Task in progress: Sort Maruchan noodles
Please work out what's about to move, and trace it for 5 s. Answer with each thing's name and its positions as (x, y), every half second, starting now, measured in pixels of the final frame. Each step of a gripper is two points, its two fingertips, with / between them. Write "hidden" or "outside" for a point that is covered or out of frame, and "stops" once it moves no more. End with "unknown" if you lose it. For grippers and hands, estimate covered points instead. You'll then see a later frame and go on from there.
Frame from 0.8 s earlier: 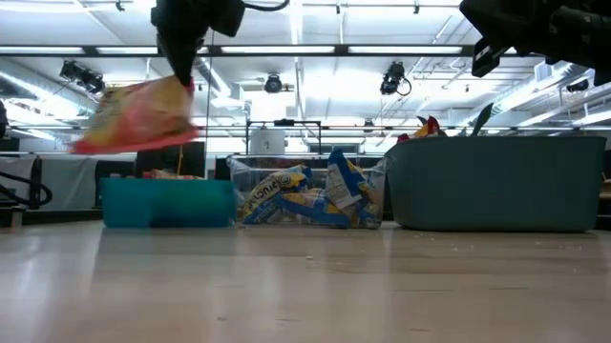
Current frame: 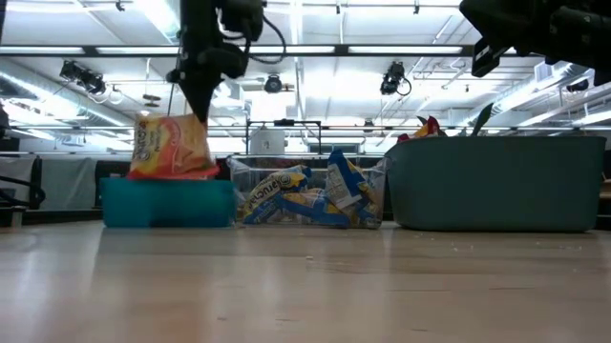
orange Maruchan noodle packet: (172, 148) (170, 171) (172, 176) (174, 179) stops
robot's left gripper: (203, 123)/(203, 123) (211, 156)/(211, 156) (208, 150)/(211, 150) (173, 153)/(172, 154) (177, 150)/(176, 151) (211, 95)/(215, 88) (213, 96)/(211, 87) (198, 102)/(195, 96) (173, 89)/(166, 80) stops
robot's right gripper: (463, 4)/(461, 6) (463, 5)/(461, 6) (463, 6)/(462, 8) (471, 0)/(469, 2) outside/(470, 1) outside/(485, 1) (478, 28)/(477, 29) (472, 66)/(471, 67) (468, 86)/(468, 86) stops

